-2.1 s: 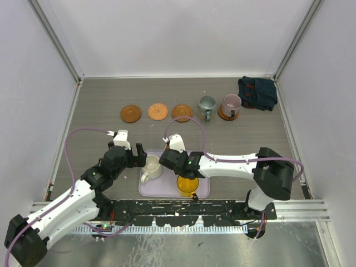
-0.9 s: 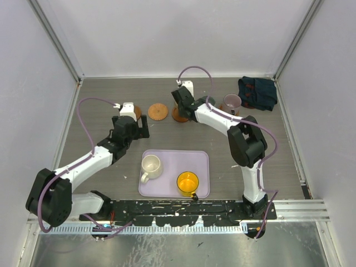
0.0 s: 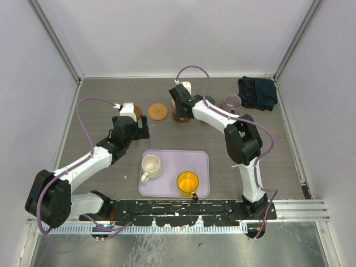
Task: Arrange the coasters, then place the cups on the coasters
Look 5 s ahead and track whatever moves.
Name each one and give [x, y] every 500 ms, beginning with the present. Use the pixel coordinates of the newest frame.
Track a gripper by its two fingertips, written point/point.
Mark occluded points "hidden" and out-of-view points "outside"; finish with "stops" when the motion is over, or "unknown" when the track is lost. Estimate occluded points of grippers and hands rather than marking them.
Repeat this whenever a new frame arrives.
robot's left gripper: [128, 128]/[147, 127] [128, 128]/[147, 127] [128, 128]/[147, 127] [129, 128]/[148, 128] [129, 128]/[148, 128] [129, 128]/[148, 128] [129, 128]/[148, 128] [128, 128]/[147, 127] [137, 151]/[156, 155] [133, 167]/[152, 171] [141, 173]/[147, 175]
robot's right gripper: [180, 115]/[184, 114] [180, 117]/[184, 117] [181, 117]/[184, 117] [181, 117]/[185, 117] [181, 117]/[185, 117] [181, 118]/[184, 118] [178, 119]/[185, 119] [176, 114]/[189, 113] [189, 114]/[203, 114] [196, 114]/[211, 115] [197, 117]/[212, 117]

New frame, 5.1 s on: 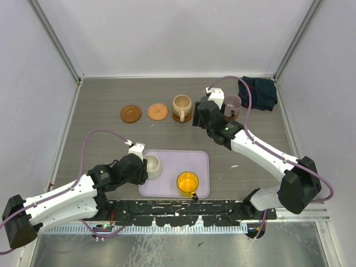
white mug: [151, 167] [151, 164] [152, 153] [149, 126] [158, 104] [159, 101] [156, 104] stops
robot's left gripper: [141, 174]/[147, 176] [145, 176]/[147, 176] [146, 161]/[148, 162] [146, 134]/[148, 135] [156, 109]/[158, 109] [156, 111]/[158, 111] stops
robot's right gripper: [197, 117]/[211, 117] [197, 121]/[212, 122] [205, 137]/[215, 137] [202, 139]/[210, 139] [201, 138]/[209, 138] [199, 138]/[208, 137] [199, 138]/[207, 138] [198, 138]/[206, 138] [197, 139]/[205, 139] stops

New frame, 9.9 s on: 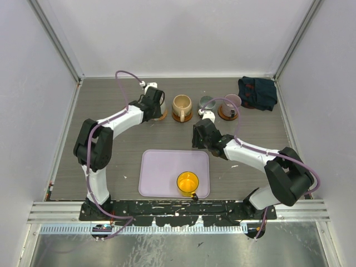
yellow glass cup: [188, 184] [188, 184] [188, 184] [188, 184] [188, 184] [188, 184] [188, 184] [188, 184] [187, 184] [181, 183] [177, 180]
robot's left gripper: [155, 114]/[157, 113] [155, 113]/[157, 113] [155, 113]/[157, 113] [155, 114]/[157, 113] [155, 114]/[158, 114] [150, 114]/[160, 113] [142, 114]/[156, 113] [148, 139]/[163, 142] [151, 153]/[165, 158] [143, 159]/[159, 164] [137, 163]/[154, 168]
robot's right gripper: [193, 141]/[199, 141] [193, 141]/[199, 141] [193, 142]/[199, 141] [192, 142]/[199, 142] [192, 143]/[199, 142] [191, 143]/[198, 143] [192, 145]/[199, 145] [202, 167]/[205, 167] [203, 191]/[204, 191] [186, 197]/[187, 196] [172, 193]/[174, 191]

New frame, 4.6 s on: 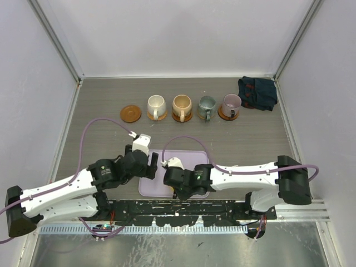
yellow glass cup: [178, 182] [176, 179] [176, 179] [176, 179] [177, 179] [178, 178] [180, 177] [180, 177] [180, 176] [180, 175] [173, 165]
robot's left gripper: [140, 161]/[157, 167] [138, 164]/[155, 171] [151, 175]/[165, 189] [161, 177]/[175, 193] [163, 179]/[175, 193] [165, 180]/[175, 190] [168, 185]/[171, 188] [167, 183]/[172, 189] [169, 180]/[173, 184] [171, 182]/[173, 184] [165, 175]/[167, 177]
robot's right gripper: [179, 197]/[181, 196] [172, 187]/[174, 186] [194, 159]/[206, 156] [202, 156]/[214, 155] [205, 155]/[217, 154] [204, 156]/[216, 156] [204, 156]/[216, 156] stops

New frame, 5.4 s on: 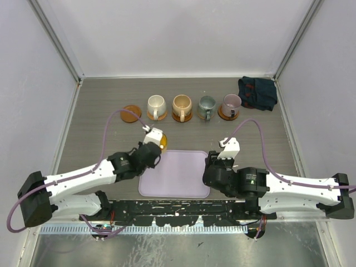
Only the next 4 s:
yellow glass cup: [157, 143] [138, 129] [133, 118] [129, 108] stops
robot's left gripper: [151, 154]/[153, 155] [133, 138]/[135, 138] [127, 119]/[129, 119] stops
robot's right gripper: [206, 159]/[216, 158] [223, 141]/[232, 143] [229, 130]/[236, 132] [227, 129]/[234, 130] [226, 128]/[233, 130] [224, 129]/[232, 131] [223, 130]/[230, 132] stops

